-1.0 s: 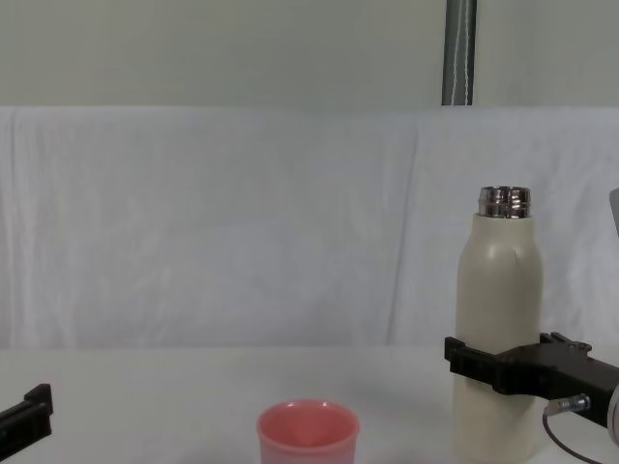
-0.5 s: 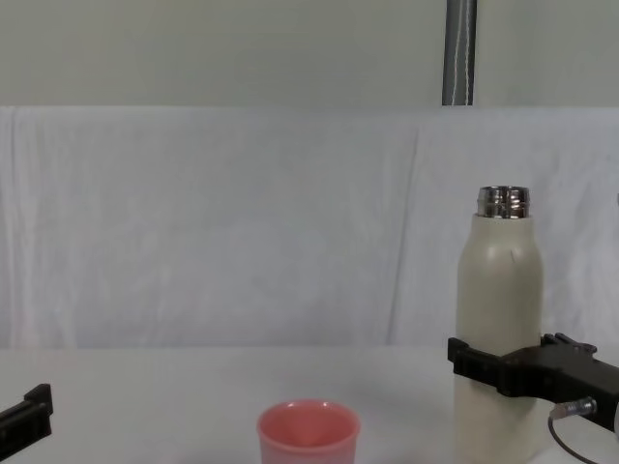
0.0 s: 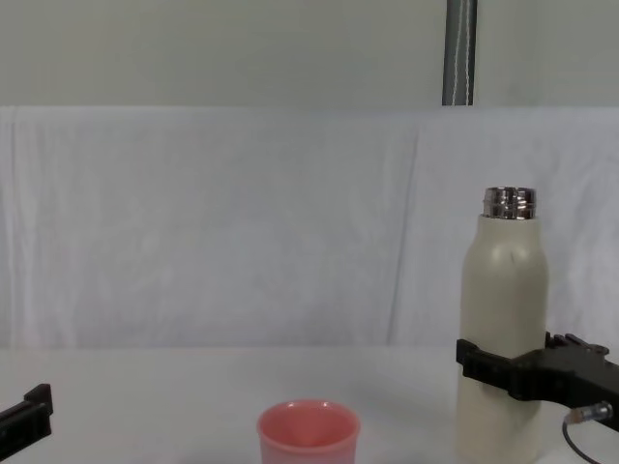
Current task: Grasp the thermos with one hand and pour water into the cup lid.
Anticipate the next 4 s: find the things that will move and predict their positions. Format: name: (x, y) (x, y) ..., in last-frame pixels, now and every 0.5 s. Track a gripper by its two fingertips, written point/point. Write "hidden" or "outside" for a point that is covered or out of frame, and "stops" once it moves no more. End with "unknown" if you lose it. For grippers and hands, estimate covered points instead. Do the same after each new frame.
robot's right gripper: (458, 342)/(525, 334) (471, 364)/(540, 355) (491, 351)/(562, 341) (509, 339)/(586, 325) (517, 324)/(597, 306) (496, 342)/(573, 323) (490, 372)/(567, 351) (505, 390)/(584, 371) (511, 379)/(589, 360)

